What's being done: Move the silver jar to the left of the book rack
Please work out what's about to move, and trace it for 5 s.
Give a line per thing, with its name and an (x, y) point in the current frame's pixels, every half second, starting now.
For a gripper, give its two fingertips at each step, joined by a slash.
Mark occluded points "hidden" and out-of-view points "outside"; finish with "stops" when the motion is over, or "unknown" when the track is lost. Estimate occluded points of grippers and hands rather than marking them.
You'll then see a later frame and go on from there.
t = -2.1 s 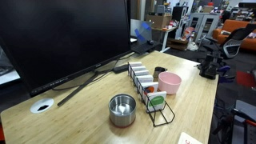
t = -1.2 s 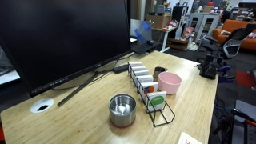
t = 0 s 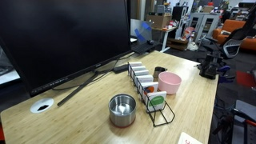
gripper: (245, 29)/(250, 35) (245, 30)/(249, 37) (226, 41)/(225, 47) (205, 48)/(200, 53) (191, 52)/(181, 55) (191, 52)/(181, 55) (186, 56)/(173, 56) (179, 59)/(165, 57) (178, 60)/(164, 58) (177, 64)/(163, 61) (172, 68)/(161, 63)

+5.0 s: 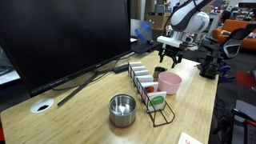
small silver jar: (159, 74) (159, 74) (159, 74) (159, 74) (160, 74) (160, 73) (158, 71) (155, 68) (154, 61) (152, 54) (143, 57)
gripper: (172, 68)/(161, 63) (171, 68)/(160, 63) (171, 70)/(161, 65) (169, 71)/(160, 65) (167, 73)/(159, 68) (164, 73)/(160, 70) (162, 71)/(161, 70) (160, 66)/(159, 64) (160, 60)/(159, 59) (158, 52)/(157, 51) (150, 46)/(148, 45)

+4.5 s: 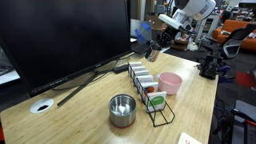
small silver jar: (152, 53) (143, 57) (133, 61) (125, 66) (122, 72) (124, 74) (126, 81) (127, 84) (128, 85) stops
gripper: (158, 51)/(156, 50) (149, 46)/(147, 45) (135, 50)/(132, 49) (126, 59)/(123, 58) (122, 65)/(119, 65) (124, 67)/(121, 67) (126, 77)/(123, 77) (127, 79)/(125, 79) (128, 80)/(125, 80) (129, 78)/(123, 78) (133, 73)/(120, 73)

